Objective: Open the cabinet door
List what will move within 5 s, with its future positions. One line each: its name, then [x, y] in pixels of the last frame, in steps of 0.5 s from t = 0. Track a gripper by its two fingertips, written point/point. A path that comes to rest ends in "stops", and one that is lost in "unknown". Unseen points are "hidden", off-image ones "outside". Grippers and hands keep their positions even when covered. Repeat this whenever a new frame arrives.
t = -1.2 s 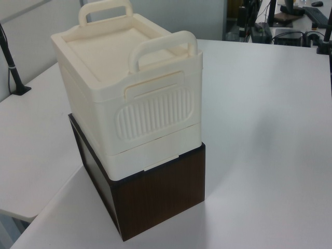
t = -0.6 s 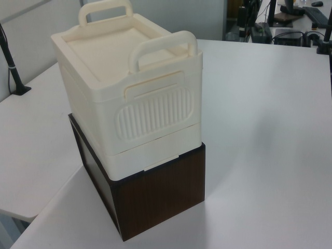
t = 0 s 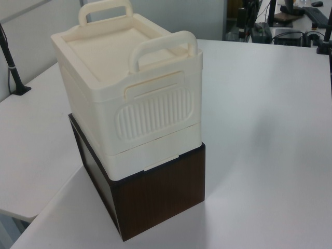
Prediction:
cream plastic cabinet door: hidden hidden hidden hidden hidden hidden hidden hidden [175, 75] [182, 72] [185, 70]
gripper: [251, 29]/[243, 39] [237, 41]/[232, 53] [225, 45]/[231, 57] [221, 55]/[236, 68] [201, 77]/[215, 90] [196, 88]/[204, 95] [195, 90]/[201, 95] [195, 90]/[198, 92] [205, 86]/[208, 89] [227, 66]/[239, 75] [233, 40]/[248, 49]

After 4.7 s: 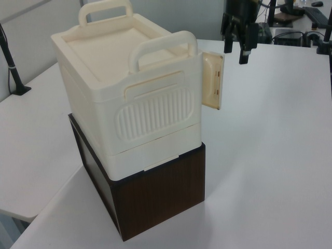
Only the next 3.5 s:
cream plastic cabinet door: [184, 71] [186, 70] [187, 69] [188, 68] [191, 61] [182, 52] [173, 47] [174, 47]
gripper: [229, 55]/[243, 65] [235, 41]/[251, 51] [238, 42]/[256, 53] [219, 65]/[232, 78] [211, 48]/[216, 59] [216, 33]/[215, 44] [230, 33]/[226, 45] [243, 35]/[237, 45]

